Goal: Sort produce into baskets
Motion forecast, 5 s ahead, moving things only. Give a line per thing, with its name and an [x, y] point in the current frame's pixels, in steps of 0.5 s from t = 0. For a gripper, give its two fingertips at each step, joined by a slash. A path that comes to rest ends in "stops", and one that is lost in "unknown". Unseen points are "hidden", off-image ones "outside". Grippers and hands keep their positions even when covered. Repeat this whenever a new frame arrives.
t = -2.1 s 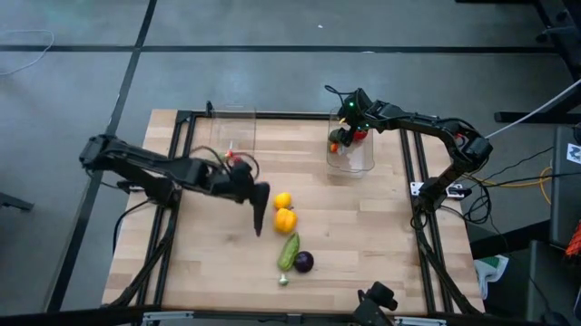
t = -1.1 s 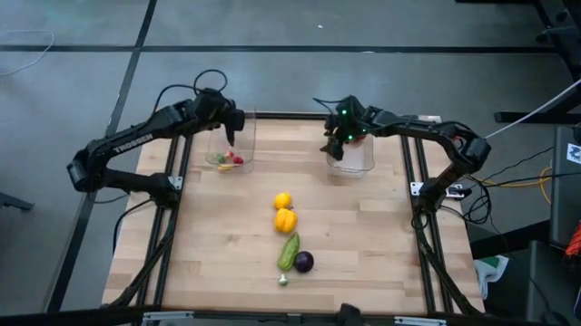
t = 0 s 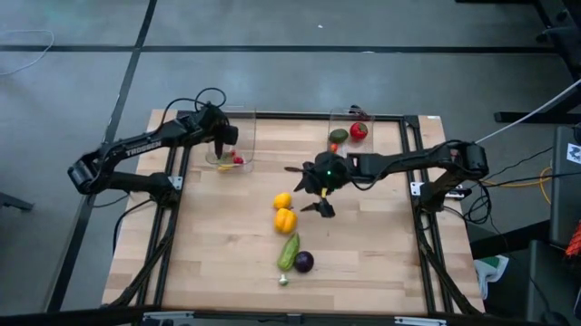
robot's right gripper: [300, 210]/[294, 192] [299, 216]/[292, 198] [299, 216]/[292, 198] [299, 216]/[292, 198] [299, 217]/[292, 198] [300, 217]/[293, 198] [297, 206]/[292, 186] [292, 201]/[285, 182] [291, 207]/[282, 191] [289, 208]/[279, 193] [287, 207]/[280, 196]

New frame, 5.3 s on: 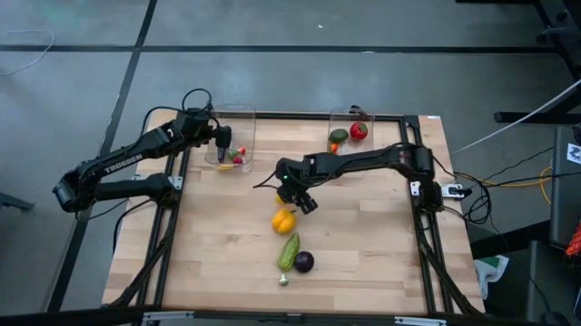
yellow lemon: [283, 197] [303, 165] [337, 130] [346, 133] [346, 138] [347, 142] [351, 143] stops
robot's left gripper: [214, 127]/[227, 130] [214, 127]/[227, 130] [214, 127]/[227, 131] [214, 127]/[227, 131] [214, 127]/[227, 131] [214, 127]/[227, 131] [214, 127]/[227, 131] [221, 118]/[233, 121] [251, 135]/[257, 142] [275, 190]/[279, 200] [288, 234]/[296, 246]
robot's right gripper: [289, 202]/[283, 191] [309, 169]/[304, 156] [341, 135]/[342, 122] [348, 142]/[351, 131] [349, 150]/[351, 140] [348, 150]/[350, 140] [352, 147]/[356, 133] stops

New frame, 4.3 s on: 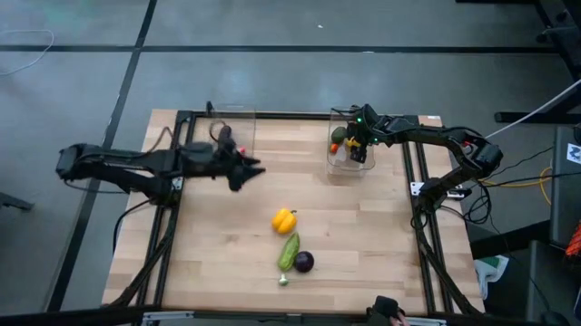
green cucumber: [289, 252] [289, 252] [289, 252] [290, 252] [292, 251] [293, 250] [293, 250] [290, 243] [278, 203] [254, 145] [239, 126]
robot's left gripper: [261, 163]/[265, 171] [286, 215]/[292, 227] [285, 249]/[296, 260] [280, 254]/[292, 264] [281, 256]/[293, 266] [280, 256]/[292, 265] [281, 257]/[290, 264] [276, 254]/[285, 261] [269, 219]/[279, 226] [250, 156]/[262, 160] [227, 137]/[238, 139]

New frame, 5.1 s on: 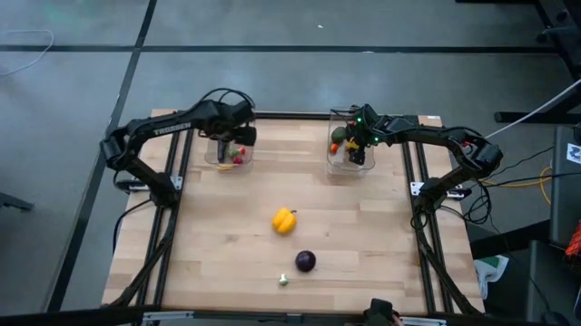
green cucumber: [236, 125] [236, 134] stops
robot's left gripper: [226, 137]/[237, 139] [225, 142]/[236, 143] [228, 140]/[238, 142] [227, 139]/[238, 142] [226, 138]/[237, 142] [227, 139]/[237, 141] [224, 142]/[234, 144] [227, 142]/[237, 144] [227, 142]/[237, 145] [223, 142]/[239, 146] [234, 128]/[251, 131]

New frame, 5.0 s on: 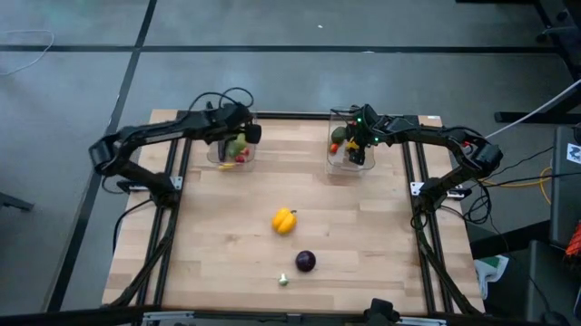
small broccoli floret: [283, 280] [283, 280] [283, 280] [283, 280] [283, 280] [282, 280] [281, 280] [281, 280] [286, 273] [286, 253] [276, 223]
robot's left gripper: [234, 128]/[251, 131] [258, 155]/[271, 163] [282, 218]/[287, 233] [289, 259]/[290, 278] [285, 269]/[284, 289] [288, 273]/[285, 293] [285, 274]/[283, 289] [284, 277]/[284, 285] [290, 269]/[290, 277] [296, 260]/[296, 269] [270, 200]/[273, 209]
robot's right gripper: [347, 150]/[351, 136] [347, 150]/[351, 136] [347, 150]/[351, 136] [347, 150]/[351, 136] [347, 150]/[351, 136] [347, 150]/[351, 136] [347, 150]/[351, 136] [347, 147]/[351, 133] [346, 140]/[349, 126] [326, 158]/[324, 140] [322, 189]/[316, 171]

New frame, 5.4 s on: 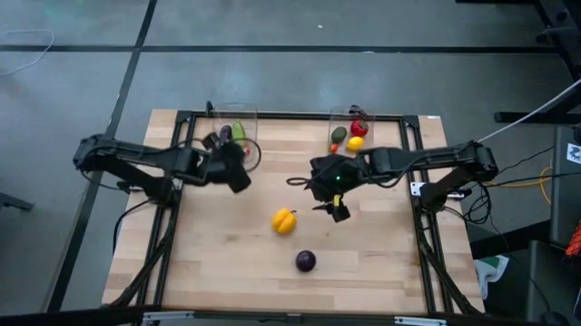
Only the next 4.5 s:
robot's left gripper: [239, 150]/[244, 157] [222, 137]/[229, 141] [220, 136]/[232, 141] [246, 138]/[256, 144] [264, 181]/[271, 190] [273, 218]/[280, 227] [268, 228]/[276, 237] [262, 224]/[271, 231] [258, 223]/[268, 229] [251, 222]/[262, 229]
robot's right gripper: [313, 208]/[306, 189] [312, 222]/[304, 204] [313, 225]/[305, 208] [312, 223]/[305, 206] [306, 214]/[302, 197] [303, 212]/[300, 196] [296, 209]/[294, 193] [291, 208]/[290, 192] [281, 209]/[280, 192] [279, 211]/[277, 193]

